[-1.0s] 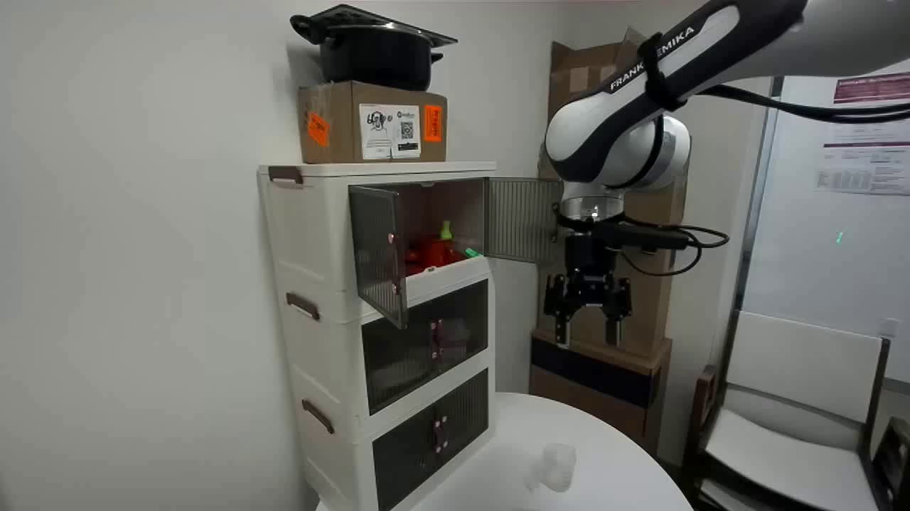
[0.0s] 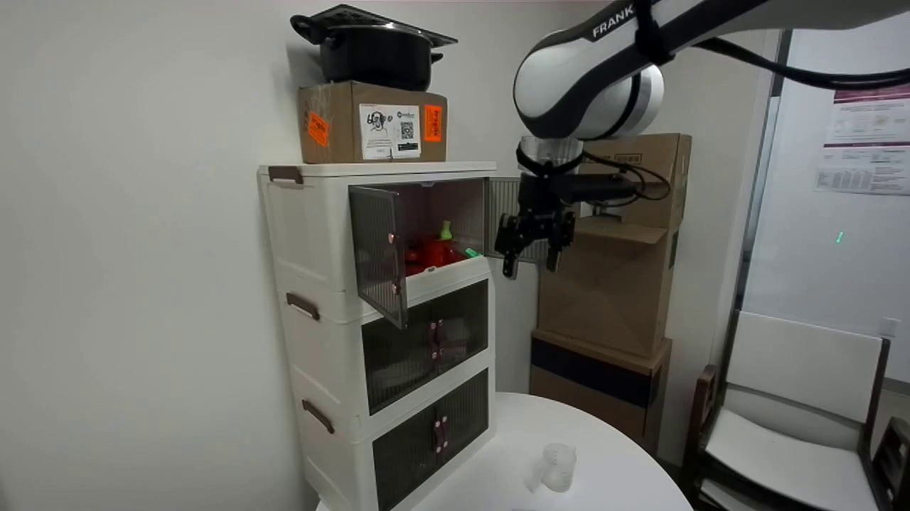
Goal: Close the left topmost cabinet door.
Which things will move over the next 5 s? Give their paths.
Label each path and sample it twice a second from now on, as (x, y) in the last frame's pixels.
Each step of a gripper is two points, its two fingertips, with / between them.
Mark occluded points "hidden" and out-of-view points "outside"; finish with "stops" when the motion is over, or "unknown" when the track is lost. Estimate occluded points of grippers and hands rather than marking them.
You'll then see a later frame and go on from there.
dark translucent cabinet door: (378, 254) (378, 254) (377, 255) (373, 256) (372, 256) (382, 253) (389, 250) (404, 239) (394, 236) stops
gripper: (551, 272)/(513, 281) (511, 211)/(475, 211) (456, 207)/(417, 199) (418, 217)/(375, 207) (417, 210)/(374, 200) (406, 218)/(364, 207) (425, 222)/(386, 220) (468, 187)/(433, 198) (470, 195)/(436, 205) (440, 218)/(409, 225) (436, 236)/(408, 241)

